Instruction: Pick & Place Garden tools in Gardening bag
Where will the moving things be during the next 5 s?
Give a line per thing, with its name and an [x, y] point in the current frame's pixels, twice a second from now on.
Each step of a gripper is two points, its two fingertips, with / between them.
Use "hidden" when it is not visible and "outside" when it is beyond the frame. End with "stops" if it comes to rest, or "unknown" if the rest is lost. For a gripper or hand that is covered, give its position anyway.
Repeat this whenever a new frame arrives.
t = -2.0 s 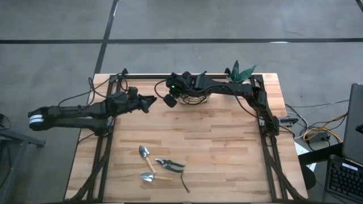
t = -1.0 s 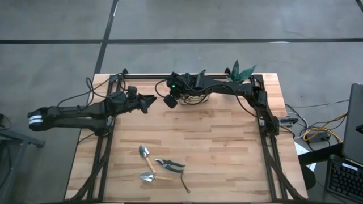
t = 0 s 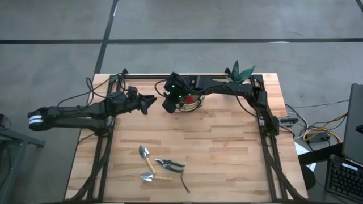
tan and green gardening bag: [187, 94] [187, 96] [189, 96] [190, 95] [191, 95] [192, 96] [194, 96] stops
robot's left gripper: [154, 96]/[156, 98] [155, 96]/[157, 99] [155, 96]/[157, 99] [155, 95]/[157, 98] [155, 96]/[157, 99] [155, 96]/[157, 99] [155, 96]/[157, 99] [158, 98]/[161, 99] [169, 90]/[172, 93] stops

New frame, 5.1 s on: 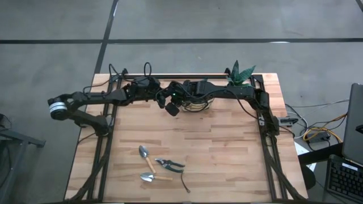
tan and green gardening bag: [196, 96] [196, 96] [195, 95] [195, 95] [195, 95] [194, 99] [193, 104] [191, 106] [191, 107] [192, 109] [194, 114]
robot's left gripper: [172, 92]/[172, 92] [171, 90]/[172, 91] [171, 89]/[171, 89] [171, 89]/[172, 90] [171, 89]/[172, 90] [172, 87]/[172, 88] [174, 95]/[175, 96] [174, 99]/[174, 100] [175, 104]/[175, 104] [175, 105]/[175, 106] [175, 110]/[175, 110]
robot's right gripper: [172, 100]/[174, 98] [172, 100]/[174, 98] [179, 100]/[182, 96] [185, 101]/[188, 97] [186, 102]/[186, 100] [184, 105]/[184, 105] [184, 111]/[184, 111] [184, 110]/[184, 110] [184, 110]/[184, 110] [185, 113]/[185, 113] [187, 110]/[188, 107]

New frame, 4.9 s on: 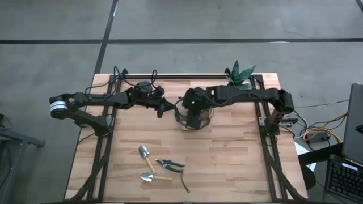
robot's left gripper: [176, 107]/[176, 108] [175, 110]/[175, 111] [175, 107]/[176, 110] [175, 103]/[176, 107] [178, 109]/[178, 113] [178, 115]/[178, 119] [176, 121]/[177, 125] [170, 130]/[172, 133] [171, 127]/[174, 130] [172, 126]/[175, 128] [174, 126]/[177, 129]
robot's right gripper: [187, 113]/[188, 110] [190, 105]/[191, 100] [193, 103]/[195, 98] [198, 104]/[199, 99] [199, 104]/[200, 99] [202, 104]/[203, 99] [205, 99]/[206, 95] [210, 104]/[210, 100] [210, 103]/[210, 100] [207, 103]/[208, 100] [205, 104]/[207, 102]

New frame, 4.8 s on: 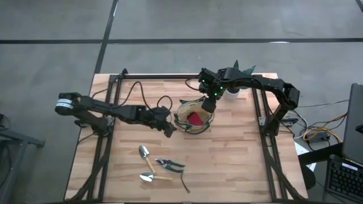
robot's left gripper: [173, 126]/[177, 129] [176, 124]/[180, 127] [175, 117]/[179, 119] [172, 109]/[176, 111] [172, 109]/[176, 111] [170, 109]/[173, 111] [168, 121]/[169, 126] [175, 145]/[175, 151] [176, 164]/[176, 170] [178, 169]/[178, 175] [176, 168]/[176, 173]
robot's right gripper: [206, 105]/[207, 102] [206, 104]/[206, 103] [206, 106]/[206, 106] [206, 113]/[206, 113] [205, 114]/[205, 114] [206, 115]/[207, 111] [207, 108]/[209, 103] [208, 107]/[210, 101] [203, 119]/[205, 113] [199, 119]/[202, 113] [198, 120]/[201, 114]

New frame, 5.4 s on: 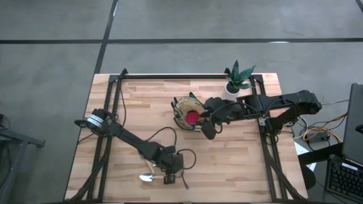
green pruning shears: [169, 166] [176, 159] [183, 146] [181, 141] [179, 137] [178, 134] [178, 134] [178, 135] [178, 136] [180, 137] [187, 135]
robot's left gripper: [177, 169]/[177, 171] [185, 161]/[185, 164] [188, 148]/[187, 151] [183, 138]/[182, 141] [181, 137]/[180, 140] [181, 135]/[180, 139] [180, 137]/[179, 140] [181, 137]/[179, 140] [181, 138]/[180, 141] [181, 140]/[180, 143] [177, 136]/[175, 144]
robot's right gripper: [196, 124]/[199, 117] [200, 120]/[203, 113] [197, 130]/[198, 123] [188, 130]/[189, 124] [185, 128]/[186, 120] [183, 132]/[183, 124] [183, 132]/[183, 123] [179, 133]/[179, 125] [176, 132]/[176, 125] [177, 130]/[176, 129] [183, 128]/[183, 126]

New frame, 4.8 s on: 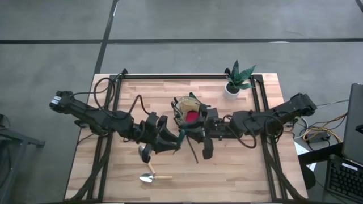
green pruning shears: [181, 137] [196, 132] [209, 131] [214, 127] [214, 123] [213, 120] [212, 119] [210, 118] [209, 119] [206, 120] [205, 121]
robot's left gripper: [181, 140]/[179, 145] [169, 128]/[167, 136] [164, 121]/[161, 129] stops
robot's right gripper: [179, 130]/[179, 128] [193, 127]/[193, 126] [206, 126]/[206, 125] [213, 124]/[214, 122] [211, 118]/[212, 116] [210, 115]/[210, 113] [209, 114]/[209, 112] [210, 112]/[210, 110] [209, 114]/[210, 112] [204, 115]/[205, 114] [203, 117]/[204, 115]

